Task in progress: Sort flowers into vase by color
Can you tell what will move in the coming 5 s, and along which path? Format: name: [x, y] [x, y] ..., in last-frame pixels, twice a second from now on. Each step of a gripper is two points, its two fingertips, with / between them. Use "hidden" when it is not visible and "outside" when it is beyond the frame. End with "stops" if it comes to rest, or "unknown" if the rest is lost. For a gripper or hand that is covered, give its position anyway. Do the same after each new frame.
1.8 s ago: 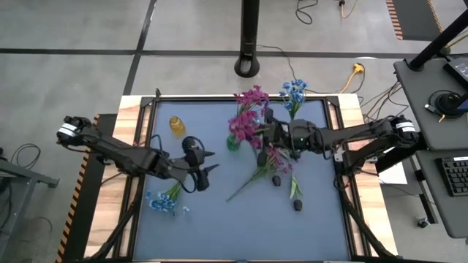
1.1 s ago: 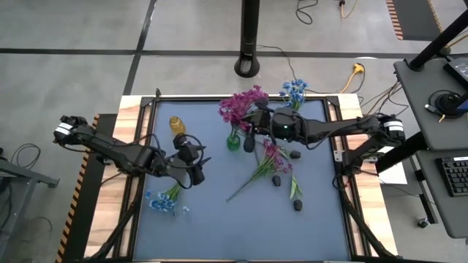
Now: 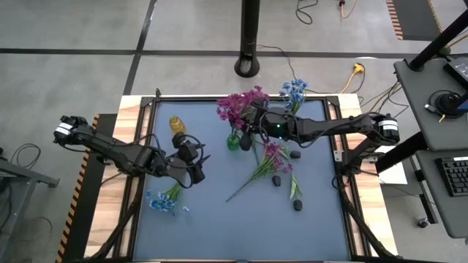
magenta flower bunch: [232, 115] [230, 118] [229, 120] [229, 122] [229, 123] [229, 124] [229, 126] [228, 130] [227, 135] [226, 138] [226, 140]
robot's left gripper: [205, 145]/[210, 154] [205, 145]/[210, 154] [205, 145]/[210, 154] [205, 145]/[210, 154] [205, 145]/[210, 154] [205, 145]/[210, 154] [207, 151]/[211, 160] [195, 161]/[200, 168] [200, 166]/[205, 174] [206, 175]/[210, 184] [196, 184]/[199, 193]
robot's right gripper: [230, 120]/[230, 119] [229, 120]/[229, 119] [227, 124]/[227, 123] [228, 127]/[230, 122] [233, 129]/[238, 119] [246, 139]/[249, 128] [261, 157]/[263, 147] [286, 169]/[289, 160] [290, 175]/[295, 166] [298, 174]/[305, 168] [294, 185]/[301, 179]

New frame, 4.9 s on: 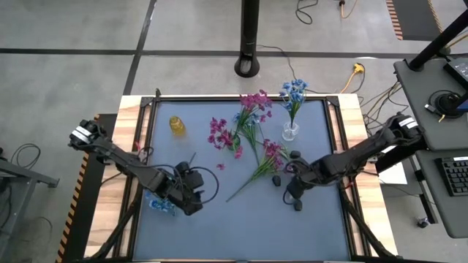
black tulip: [295, 188] [296, 187] [298, 187] [307, 187] [315, 188] [307, 194] [285, 205] [275, 206] stops
robot's left gripper: [199, 182]/[202, 191] [200, 189]/[203, 199] [204, 188]/[207, 198] [211, 194]/[213, 205] [214, 198]/[215, 209] [224, 195]/[226, 207] [246, 201]/[247, 213] [251, 199]/[251, 210] [249, 196]/[249, 204] [248, 199]/[249, 199] [247, 199]/[247, 199]
robot's right gripper: [294, 185]/[300, 179] [292, 186]/[299, 181] [294, 184]/[296, 184] [301, 190]/[301, 190] [315, 184]/[315, 184] [306, 193]/[306, 193] [285, 207]/[285, 207] [276, 207]/[276, 207] [276, 207]/[276, 207] [275, 205]/[275, 204] [276, 194]/[277, 186]

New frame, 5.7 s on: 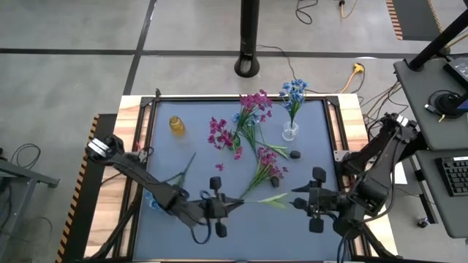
black tulip: [274, 202] [265, 199] [258, 196] [261, 193] [264, 190] [265, 186] [266, 183] stops
robot's left gripper: [244, 201]/[244, 201] [229, 190]/[229, 190] [234, 199]/[234, 199] [238, 196]/[238, 196] [239, 195]/[239, 195] [239, 192]/[239, 192] [233, 187]/[237, 197] [240, 188]/[243, 201] [256, 179]/[259, 191] [258, 178]/[260, 187] [259, 182]/[259, 182]
robot's right gripper: [291, 202]/[292, 192] [293, 204]/[294, 194] [272, 204]/[274, 190] [260, 203]/[259, 189] [248, 197]/[249, 185] [246, 190]/[246, 189] [248, 188]/[248, 188] [255, 184]/[255, 184] stops

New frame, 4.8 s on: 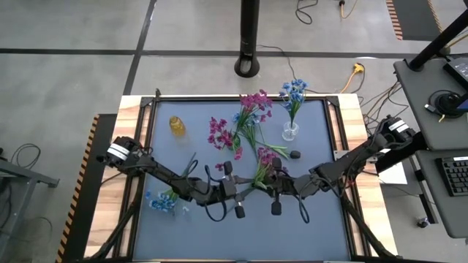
black tulip: [263, 180] [262, 180] [247, 187] [209, 157] [177, 123] [164, 99] [167, 94] [170, 92] [173, 93] [175, 94] [178, 95]
robot's left gripper: [259, 180]/[260, 184] [258, 182]/[259, 183] [246, 186]/[246, 187] [211, 160]/[211, 161] [181, 122]/[182, 123] [166, 95]/[167, 95] [169, 93]/[170, 93] [171, 92]/[172, 92] [172, 93]/[172, 93] [175, 97]/[176, 98] [178, 99]/[179, 99]
robot's right gripper: [252, 186]/[252, 186] [252, 188]/[252, 184] [257, 188]/[257, 178] [258, 188]/[258, 177] [256, 182]/[257, 172] [252, 162]/[255, 152] stops

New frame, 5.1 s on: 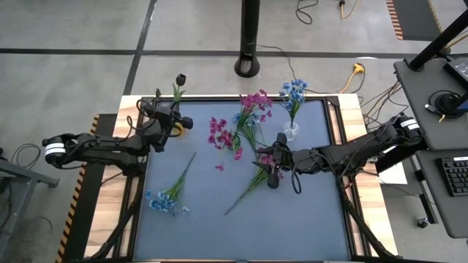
robot's left gripper: [178, 99]/[179, 99] [177, 100]/[181, 101] [175, 100]/[182, 103] [170, 103]/[178, 106] [181, 122]/[189, 127] [193, 160]/[199, 167] [207, 198]/[211, 206] [212, 222]/[214, 231] [181, 180]/[186, 185] [177, 177]/[182, 182] [181, 182]/[181, 182]
robot's right gripper: [253, 161]/[255, 152] [253, 161]/[255, 152] [253, 161]/[255, 152] [253, 161]/[255, 152] [256, 161]/[259, 152] [271, 180]/[271, 171] [292, 183]/[294, 174] [297, 192]/[299, 183] stops

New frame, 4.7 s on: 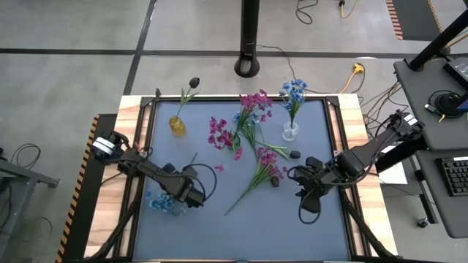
blue flower bunch: [170, 193] [167, 194] [181, 217] [197, 217] [211, 216] [214, 214] [223, 210] [230, 202] [236, 191] [246, 183] [245, 194]
robot's left gripper: [179, 179]/[183, 183] [178, 186]/[178, 187] [195, 215]/[195, 216] [214, 219]/[214, 219] [224, 217]/[224, 217] [226, 213]/[226, 213] [226, 204]/[226, 211] [222, 200]/[224, 208] [217, 205]/[219, 212] [243, 217]/[243, 219] [244, 204]/[244, 206]
robot's right gripper: [296, 195]/[298, 186] [294, 193]/[295, 184] [273, 207]/[272, 197] [255, 223]/[252, 207] [250, 221]/[248, 210] [250, 218]/[250, 216] [257, 212]/[257, 212] [268, 197]/[268, 197] [271, 195]/[271, 195] [278, 188]/[278, 188] [267, 198]/[267, 198]

